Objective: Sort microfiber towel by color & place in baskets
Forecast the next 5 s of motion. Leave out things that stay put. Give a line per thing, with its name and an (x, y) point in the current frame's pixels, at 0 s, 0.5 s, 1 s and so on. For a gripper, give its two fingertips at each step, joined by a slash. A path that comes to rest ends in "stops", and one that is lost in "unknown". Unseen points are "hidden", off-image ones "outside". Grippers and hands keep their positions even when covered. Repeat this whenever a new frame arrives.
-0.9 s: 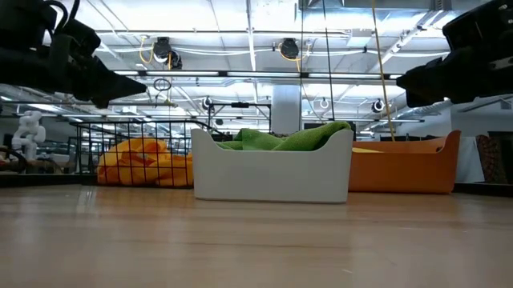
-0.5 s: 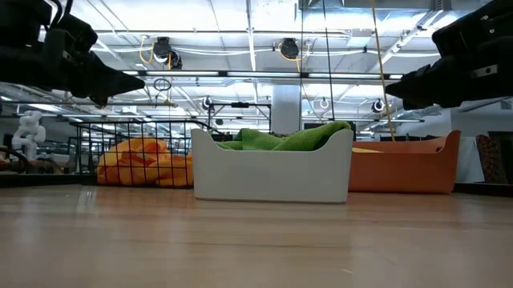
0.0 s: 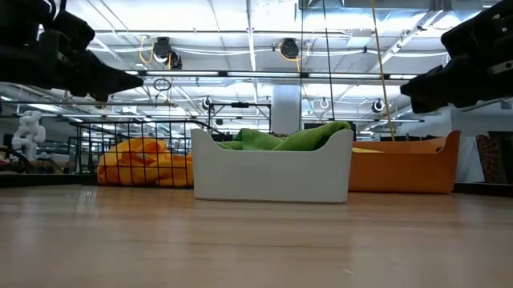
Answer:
robot's left gripper: (141, 82)/(141, 82) (133, 68)/(133, 68) (126, 67)/(126, 67) stops
robot's right gripper: (399, 90)/(399, 90) (409, 86)/(409, 86) (416, 73)/(416, 73) (417, 65)/(417, 65) (414, 66)/(414, 66) (409, 73)/(409, 73) stops

